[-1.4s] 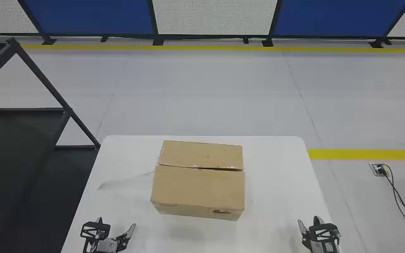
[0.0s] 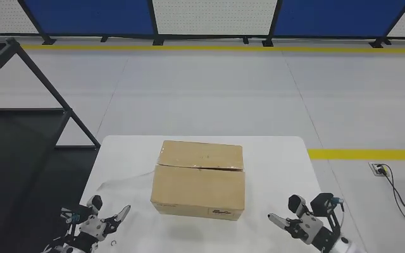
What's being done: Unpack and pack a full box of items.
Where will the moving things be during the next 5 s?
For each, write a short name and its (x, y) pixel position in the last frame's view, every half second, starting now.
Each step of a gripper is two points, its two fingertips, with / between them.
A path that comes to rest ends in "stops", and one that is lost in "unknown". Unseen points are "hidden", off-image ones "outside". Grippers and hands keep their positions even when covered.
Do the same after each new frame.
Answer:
robot's left gripper: (95, 197)/(131, 208) (112, 178)/(137, 191) (115, 178)/(139, 188) (122, 176)/(139, 184) (122, 178)/(139, 184) (127, 180)/(144, 187) (130, 185)/(147, 192) (133, 189)/(151, 197) (133, 189)/(151, 197) (134, 190)/(153, 198) (142, 193)/(159, 203)
robot's right gripper: (268, 217)/(292, 198) (262, 175)/(262, 178) (258, 178)/(257, 180) (244, 173)/(247, 173) (250, 196)/(241, 186) (244, 250)/(234, 220) outside/(233, 237) (228, 249)/(231, 229) (224, 245)/(229, 228) outside/(228, 236) (227, 252)/(232, 232)

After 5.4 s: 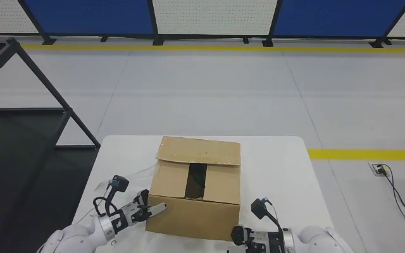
robot's left gripper: (149, 194)/(166, 206) (151, 194)/(168, 207) (124, 185)/(138, 195) (119, 184)/(128, 194) (119, 179)/(123, 188) (120, 180)/(123, 189) (121, 183)/(124, 192) stops
robot's right gripper: outside/(233, 233) outside/(235, 233) (245, 213)/(244, 200) (249, 201)/(245, 192) (238, 150)/(241, 171) (236, 135)/(234, 156) (232, 117)/(230, 139) (235, 108)/(229, 133) (231, 97)/(226, 124) (233, 97)/(227, 125) (233, 98)/(230, 126)

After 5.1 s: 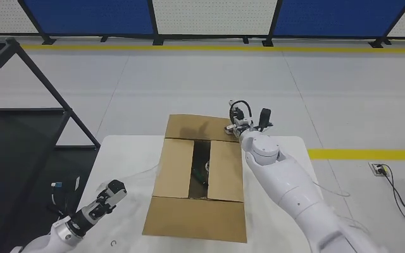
robot's left gripper: (121, 183)/(124, 192) (121, 183)/(124, 192) (121, 183)/(124, 192) (120, 183)/(123, 191) (102, 174)/(106, 179) (99, 175)/(105, 178) (102, 172)/(109, 174) (96, 171)/(103, 170) stops
robot's right gripper: (231, 100)/(230, 129) (219, 108)/(224, 137) (216, 113)/(224, 140) (205, 108)/(212, 135) (197, 127)/(202, 149) (206, 131)/(209, 153) (184, 155)/(198, 171) (173, 163)/(194, 177) (168, 154)/(184, 170) (152, 140)/(165, 159) (132, 142)/(146, 161)

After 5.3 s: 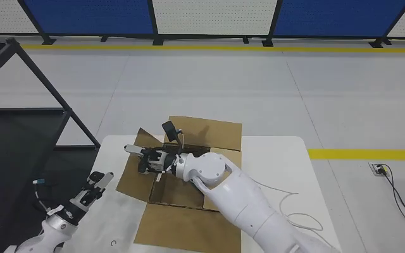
robot's left gripper: (101, 175)/(111, 174) (103, 180)/(121, 179) (100, 184)/(125, 181) (105, 185)/(135, 185) (107, 184)/(138, 185) (95, 176)/(126, 175) (89, 173)/(119, 171) (83, 159)/(95, 156) (144, 162)/(150, 169) (169, 169)/(179, 179) (181, 176)/(195, 180)
robot's right gripper: (126, 146)/(142, 164) (123, 150)/(139, 167) (133, 140)/(146, 155) (164, 132)/(168, 146) (174, 135)/(176, 149) (175, 135)/(178, 149) (177, 135)/(180, 149) (185, 137)/(189, 150) (230, 143)/(222, 152) (245, 148)/(239, 159) (259, 153)/(248, 161)

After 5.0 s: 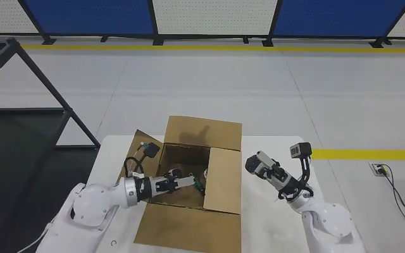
robot's left gripper: (181, 176)/(195, 180) (200, 177)/(218, 178) (212, 173)/(229, 173) (231, 165)/(250, 169) (254, 167)/(277, 170) (256, 162)/(277, 164) (245, 143)/(260, 146) (209, 136)/(219, 142) (202, 139)/(210, 142) (193, 151)/(204, 154) (196, 162)/(216, 177)
robot's right gripper: (259, 153)/(248, 161) (281, 176)/(264, 177) (272, 193)/(259, 187) (276, 220)/(255, 199) (284, 223)/(266, 203) (269, 204)/(260, 195) (265, 195)/(263, 194) (266, 190)/(265, 194) (263, 187)/(264, 195) (265, 187)/(266, 197) (264, 185)/(264, 194)

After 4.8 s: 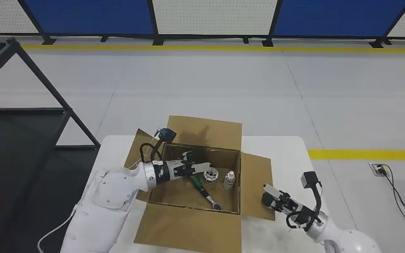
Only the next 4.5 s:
robot's left gripper: (194, 158)/(210, 166) (195, 164)/(217, 184) (197, 163)/(218, 187) (195, 160)/(215, 190) (195, 147)/(219, 174) (167, 144)/(193, 168) (156, 138)/(177, 158) (138, 142)/(147, 160) (134, 140)/(137, 151) (114, 145)/(108, 154)
robot's right gripper: (265, 186)/(265, 195) (266, 185)/(266, 192) (262, 185)/(262, 192) (267, 183)/(262, 188) (261, 193)/(258, 193) (238, 188)/(243, 187) (216, 205)/(229, 183) (208, 196)/(229, 171) (208, 207)/(227, 170) (213, 194)/(223, 155)

